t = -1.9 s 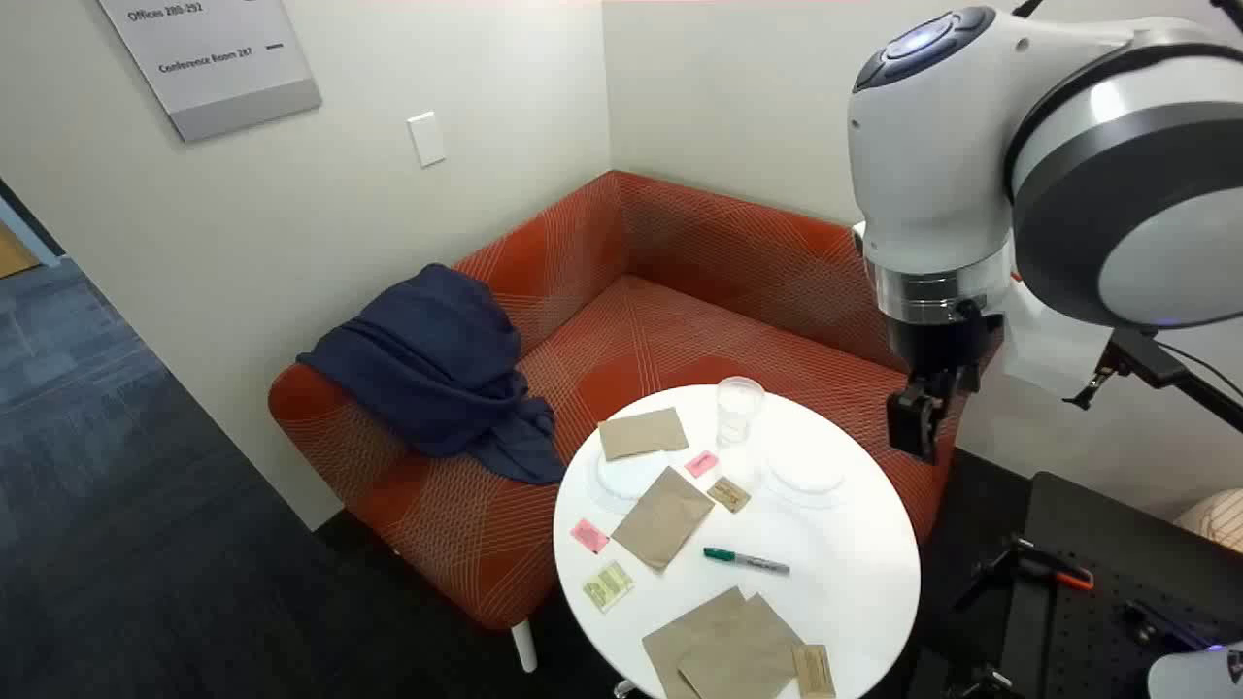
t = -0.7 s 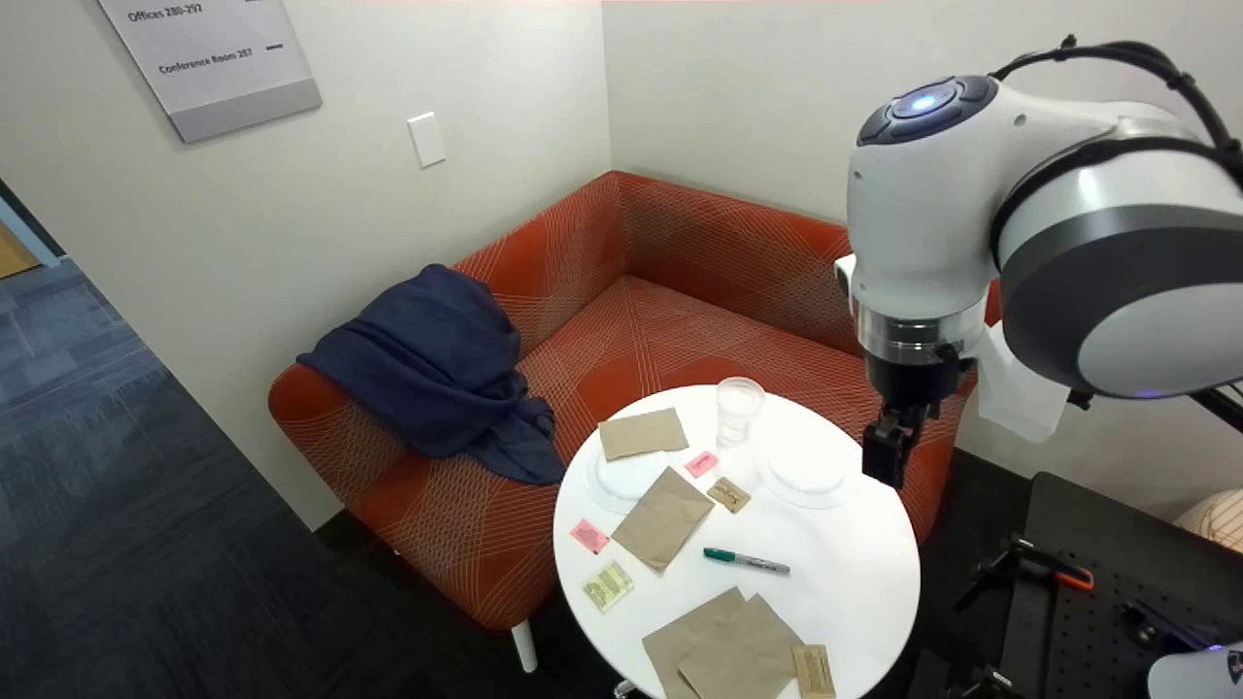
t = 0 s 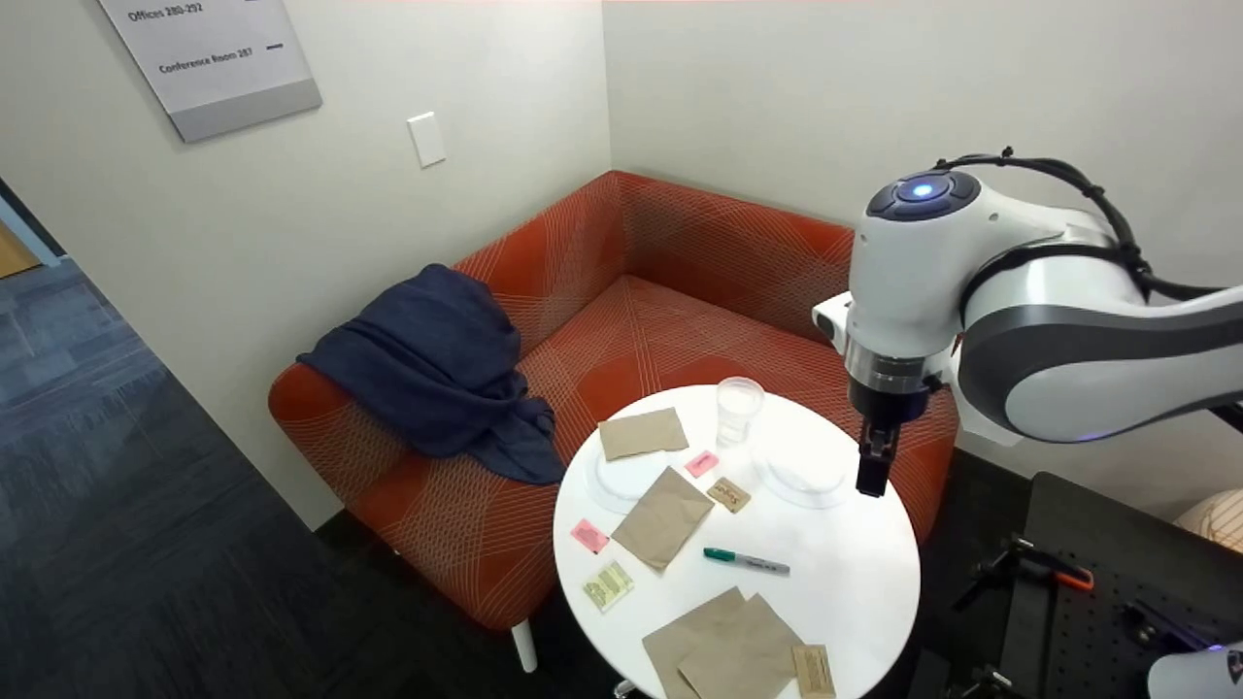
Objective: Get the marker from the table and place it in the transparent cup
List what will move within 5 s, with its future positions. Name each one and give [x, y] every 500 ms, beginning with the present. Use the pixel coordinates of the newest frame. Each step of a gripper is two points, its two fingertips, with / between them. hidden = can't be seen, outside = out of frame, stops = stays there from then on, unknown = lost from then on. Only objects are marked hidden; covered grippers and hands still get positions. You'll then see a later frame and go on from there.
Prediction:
gripper: [877, 430]/[868, 489] [848, 437]/[843, 494] [827, 453]/[823, 509] [827, 459]/[823, 516] [810, 469]/[810, 525] [804, 486]/[808, 540] [800, 498]/[807, 552] [781, 500]/[782, 554] [762, 505]/[759, 557] [750, 517]/[745, 568] [744, 527]/[740, 573]

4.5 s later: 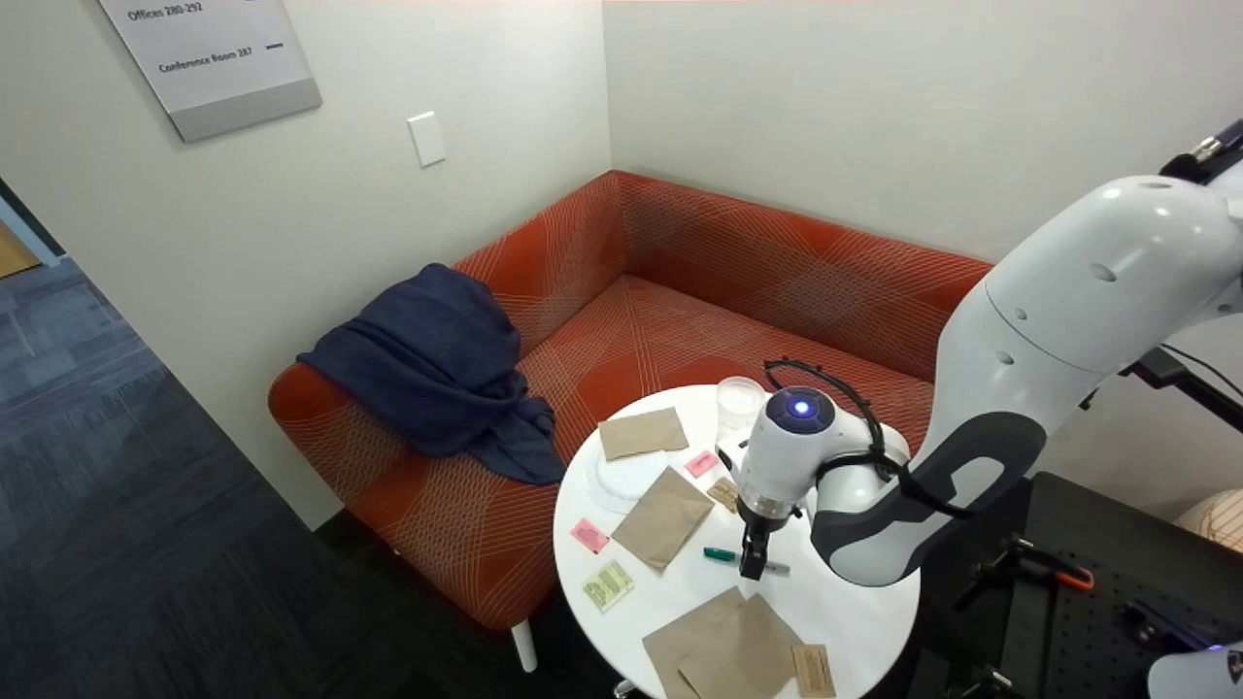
green-capped marker: [746, 561] [746, 559] [746, 557] [746, 555] [749, 526] [752, 494] [756, 452] [759, 407] [760, 374] stops
gripper: [750, 516]/[746, 567] [745, 525]/[740, 573] [740, 542]/[738, 561] [739, 548]/[738, 555] [732, 525]/[731, 533] [740, 489]/[739, 497] [750, 450]/[748, 458] [751, 404]/[748, 411] [753, 367]/[750, 373] stops

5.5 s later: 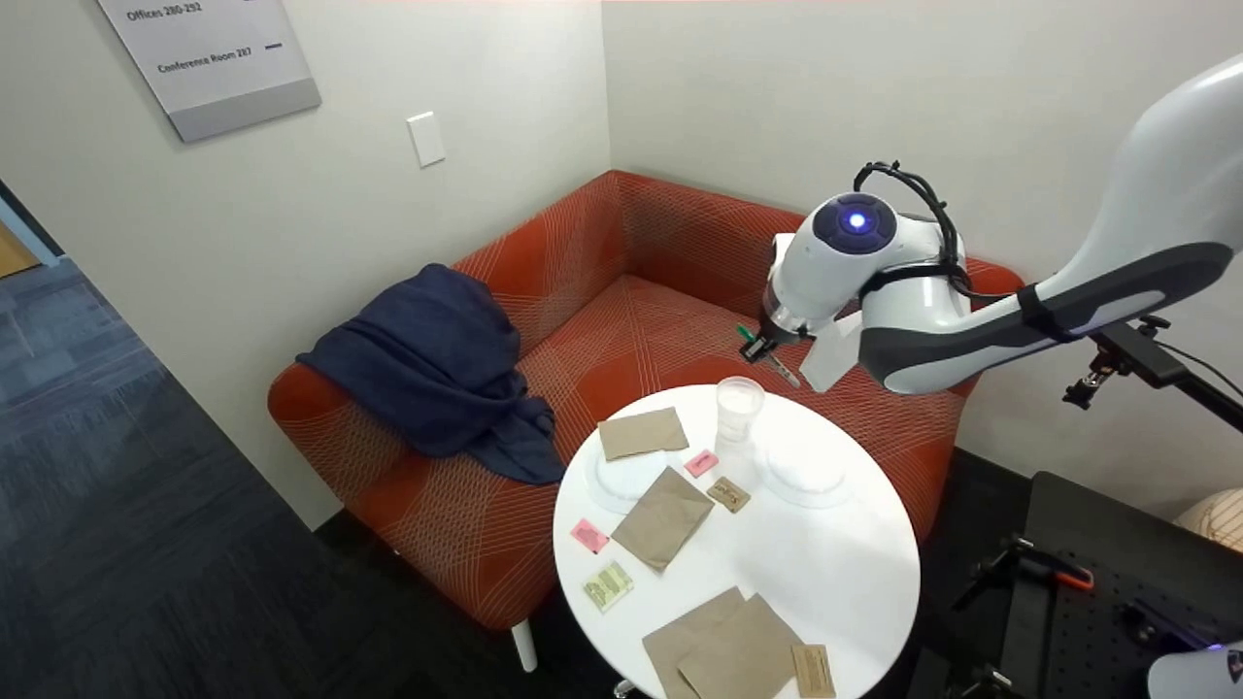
green-capped marker: [769, 355] [778, 346] [781, 340] [792, 334] [777, 334] [771, 335] [769, 336] [768, 341] [749, 351] [739, 356] [740, 363]
gripper: [763, 348]/[758, 353] [773, 338]/[766, 343] [781, 334]/[774, 339] [795, 327]/[787, 330] [780, 326]/[772, 328] [775, 327]/[766, 328] [777, 329]/[769, 328] [776, 332]/[768, 331] [753, 344]/[745, 343] stops

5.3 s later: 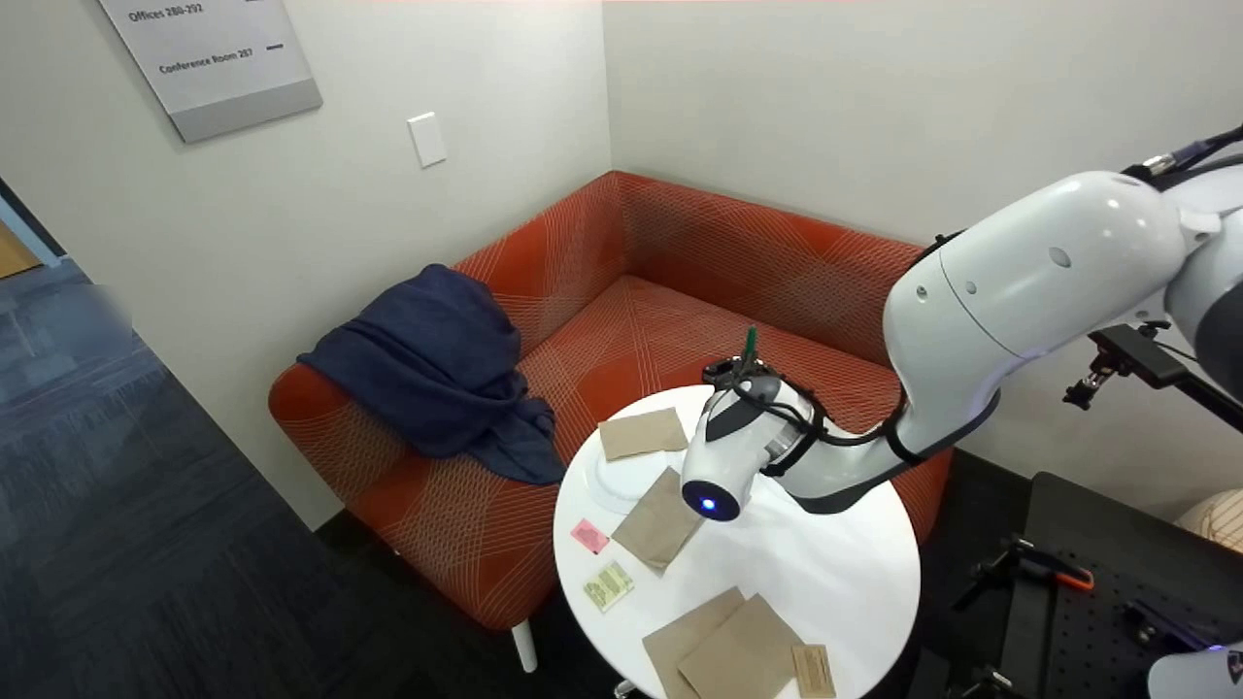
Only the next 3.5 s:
green-capped marker: [742, 369] [745, 380] [749, 388] [755, 394] [745, 406] hidden hidden hidden
gripper: [752, 357]/[745, 356] [756, 367]/[748, 366] [759, 375]/[752, 374] [767, 381]/[760, 380] [782, 384]/[749, 378] [784, 372]/[735, 361] [783, 350]/[730, 337] [809, 340]/[752, 328]

